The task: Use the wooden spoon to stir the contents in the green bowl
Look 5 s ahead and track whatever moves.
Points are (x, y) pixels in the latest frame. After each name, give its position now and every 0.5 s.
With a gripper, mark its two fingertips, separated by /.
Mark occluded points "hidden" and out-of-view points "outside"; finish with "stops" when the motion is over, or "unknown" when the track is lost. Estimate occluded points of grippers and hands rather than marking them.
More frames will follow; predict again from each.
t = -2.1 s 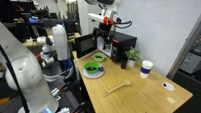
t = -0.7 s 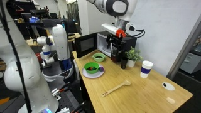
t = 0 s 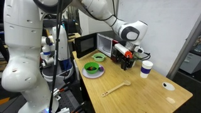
gripper: (125, 70)/(118, 64) (121, 78)/(114, 72) (118, 83)/(111, 77) (120, 86)/(113, 80) (121, 86)/(114, 79) (123, 84)/(116, 78) (122, 85)/(115, 79) (120, 86)/(114, 79) (120, 86)/(114, 79) (124, 90)/(117, 83) (121, 89)/(115, 82)

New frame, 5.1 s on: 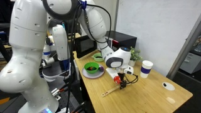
wooden spoon: (117, 88) (117, 88) (117, 88) (117, 87) (117, 87) (111, 82) (105, 78) (100, 73) (95, 68) (90, 65) (89, 64)
gripper: (121, 89)/(115, 82) (121, 90)/(116, 83) (122, 91)/(117, 85) (120, 88)/(119, 86) (120, 87)/(118, 86) (116, 84)/(114, 83) (108, 79)/(107, 79) (104, 74)/(102, 74) (99, 70)/(97, 70) (95, 66)/(93, 67) (95, 65)/(93, 65)

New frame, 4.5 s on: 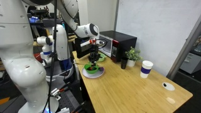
wooden spoon: (90, 64) (89, 64) (88, 63) (88, 62) (88, 62) (89, 60) (90, 58) (91, 59) (90, 60) (91, 61) (92, 62)
gripper: (95, 66)/(93, 66) (95, 65)/(93, 65) (95, 65)/(93, 65) (95, 65)/(93, 65) (94, 65)/(92, 65) (91, 61)/(89, 62) (95, 60)/(93, 61) (93, 62)/(91, 62) (93, 63)/(91, 64) (93, 65)/(91, 65) (94, 66)/(92, 66)

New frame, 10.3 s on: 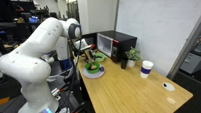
wooden spoon: (91, 61) (90, 61) (89, 62) (88, 63) (90, 62) (90, 61) (87, 60) (82, 59) (82, 56) (83, 52) (88, 54)
gripper: (93, 64)/(91, 64) (93, 64)/(91, 64) (91, 65)/(89, 66) (91, 66)/(89, 67) (92, 65)/(90, 66) (93, 63)/(91, 64) (90, 63)/(88, 64) (85, 62)/(83, 62) (85, 59)/(83, 60) (87, 56)/(85, 57) (88, 55)/(86, 56)

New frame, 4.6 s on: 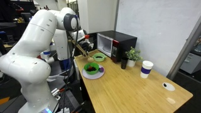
wooden spoon: (83, 52) (89, 55) (95, 59) (100, 62) (103, 66) (103, 66) (104, 67) (105, 69) (107, 72) (108, 69) (109, 66)
gripper: (87, 55)/(85, 56) (89, 56)/(87, 57) (98, 59)/(96, 61) (106, 63)/(104, 64) (107, 66)/(105, 68) (107, 66)/(105, 68) (106, 66)/(105, 67) (109, 64)/(107, 65) (110, 67)/(108, 67) (107, 64)/(105, 63) (112, 62)/(110, 61)

